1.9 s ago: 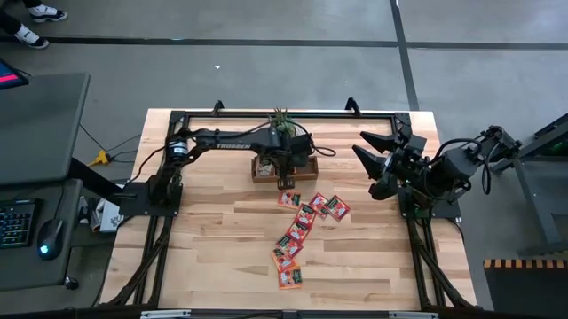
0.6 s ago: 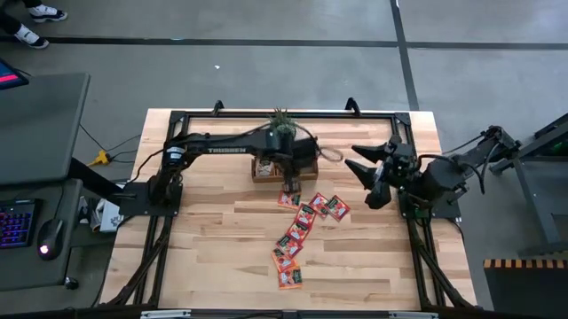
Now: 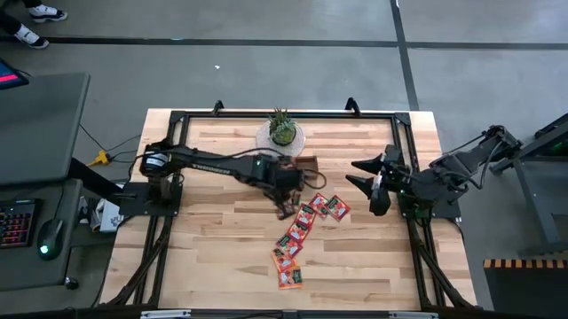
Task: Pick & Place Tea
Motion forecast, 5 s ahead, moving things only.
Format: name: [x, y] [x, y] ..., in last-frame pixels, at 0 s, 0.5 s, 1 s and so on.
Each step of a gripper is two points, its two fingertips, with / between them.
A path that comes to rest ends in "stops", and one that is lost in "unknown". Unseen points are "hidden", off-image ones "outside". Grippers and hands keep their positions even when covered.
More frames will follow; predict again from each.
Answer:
robot's right gripper: [346, 178]/[351, 166] [333, 197]/[337, 187] [322, 201]/[325, 193] [312, 194]/[318, 188] [304, 200]/[310, 198] [299, 195]/[307, 194] [298, 200]/[307, 199] [295, 202]/[303, 200] [294, 204]/[302, 201] [299, 200]/[300, 200] [299, 200]/[299, 200]

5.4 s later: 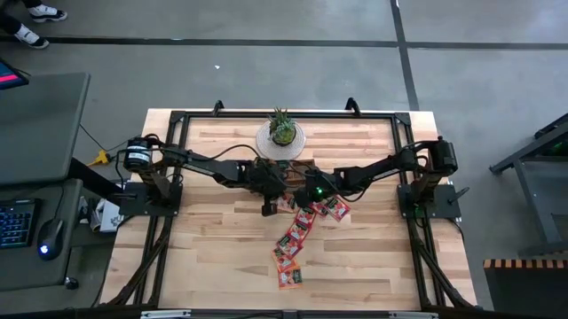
orange tea packet: [287, 201] [286, 203] [286, 203] [287, 203] [287, 203] [287, 203] [285, 203] [283, 203] [287, 197] [299, 180] [295, 163]
robot's left gripper: [285, 195]/[285, 195] [282, 201]/[282, 201] [280, 204]/[280, 204] [279, 205]/[279, 205] [279, 205]/[279, 205] [279, 205]/[279, 205] [280, 204]/[280, 204] [275, 200]/[275, 201] [275, 198]/[275, 198] [269, 200]/[269, 200] [269, 184]/[269, 184]
robot's right gripper: [298, 199]/[298, 199] [297, 207]/[297, 207] [295, 208]/[296, 207] [293, 200]/[303, 199] [288, 204]/[297, 203] [291, 206]/[295, 206] [293, 204]/[293, 204] [291, 207]/[291, 207] [291, 198]/[291, 198] [309, 183]/[309, 183] [307, 157]/[307, 157]

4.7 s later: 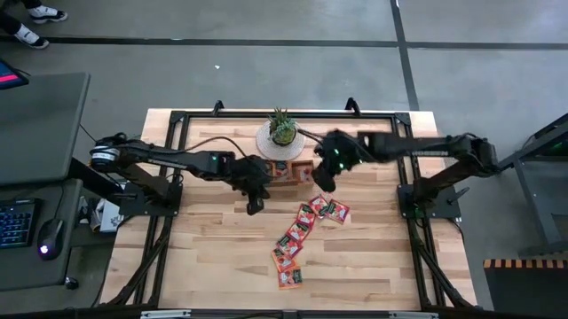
orange tea packet: [304, 174] [290, 158] hidden hidden hidden hidden hidden hidden [285, 168] stops
robot's left gripper: [270, 197]/[270, 197] [265, 181]/[265, 181] [243, 178]/[243, 178] [235, 184]/[235, 184] [234, 185]/[234, 185] [232, 184]/[232, 184] [232, 184]/[232, 184] [231, 184]/[231, 184] [231, 184]/[231, 184] [238, 193]/[238, 193] [250, 199]/[250, 199]
robot's right gripper: [312, 174]/[312, 174] [299, 153]/[299, 153] [287, 163]/[287, 163] [282, 165]/[282, 165] [287, 168]/[287, 168] [287, 169]/[286, 168] [286, 171]/[282, 163] [283, 167]/[279, 156] [284, 164]/[286, 152] [308, 157]/[310, 145] [325, 164]/[329, 152]

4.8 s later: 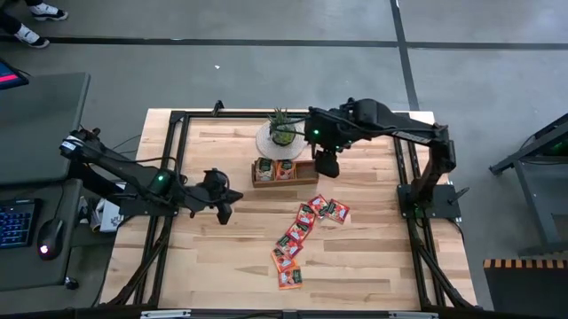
robot's left gripper: [243, 196]/[243, 196] [262, 207]/[262, 207] [293, 205]/[293, 205] [320, 202]/[320, 203] [330, 205]/[334, 209] [327, 207]/[332, 212] [329, 208]/[334, 212] [326, 217]/[331, 221] [323, 222]/[329, 225] [319, 220]/[325, 223] [318, 220]/[324, 223]
robot's right gripper: [319, 158]/[322, 145] [334, 179]/[339, 170] [347, 199]/[348, 198] [345, 208]/[345, 208] [344, 214]/[344, 214] [343, 213]/[343, 213] [340, 217]/[340, 217] [340, 217]/[340, 217] [339, 218]/[339, 218] [337, 220]/[337, 220] [337, 223]/[337, 223]

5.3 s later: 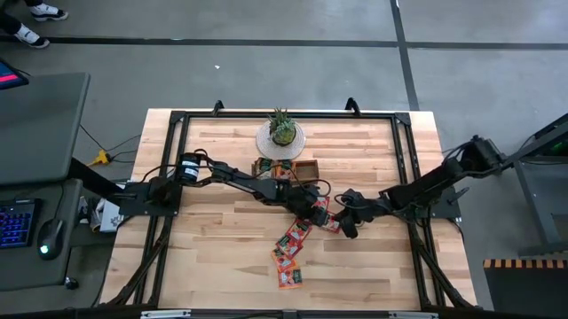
red tea packet: [331, 222] [330, 222] [330, 222] [330, 222] [325, 225] [323, 226] [323, 226] [321, 220] [320, 213] [318, 208] [318, 206]
robot's left gripper: [318, 220]/[324, 223] [318, 223]/[324, 226] [318, 223]/[324, 226] [318, 223]/[324, 226] [318, 223]/[324, 226] [318, 225]/[323, 228] [320, 227]/[320, 227] [318, 229]/[318, 229] [311, 216]/[311, 216] [311, 206]/[311, 206] [307, 205]/[307, 205]
robot's right gripper: [331, 220]/[331, 220] [332, 222]/[332, 222] [329, 225]/[329, 225] [339, 227]/[339, 227] [332, 233]/[332, 233] [330, 230]/[330, 230] [330, 230]/[330, 230] [331, 222]/[331, 222] [332, 212]/[332, 212] [327, 211]/[327, 203] [327, 216]/[327, 204]

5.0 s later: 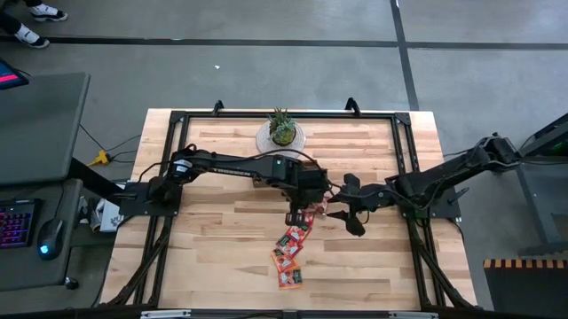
red tea packet: [318, 206] [319, 206] [319, 207] [319, 207] [319, 207] [319, 200] [321, 179] [311, 160] [304, 158] [304, 161] [304, 163]
robot's left gripper: [307, 205]/[307, 205] [315, 208]/[315, 208] [313, 209]/[313, 209] [313, 209]/[313, 209] [307, 199]/[306, 209] [285, 165]/[287, 177] [262, 147]/[266, 158] [257, 155]/[260, 164] stops
robot's right gripper: [327, 216]/[327, 204] [318, 212]/[318, 200] [316, 211]/[315, 202] [315, 207]/[315, 207] [317, 203]/[317, 203] [320, 197]/[320, 197] [324, 178]/[324, 178] [314, 151]/[314, 151] [304, 155]/[304, 155] [306, 158]/[306, 158] [305, 159]/[306, 158]

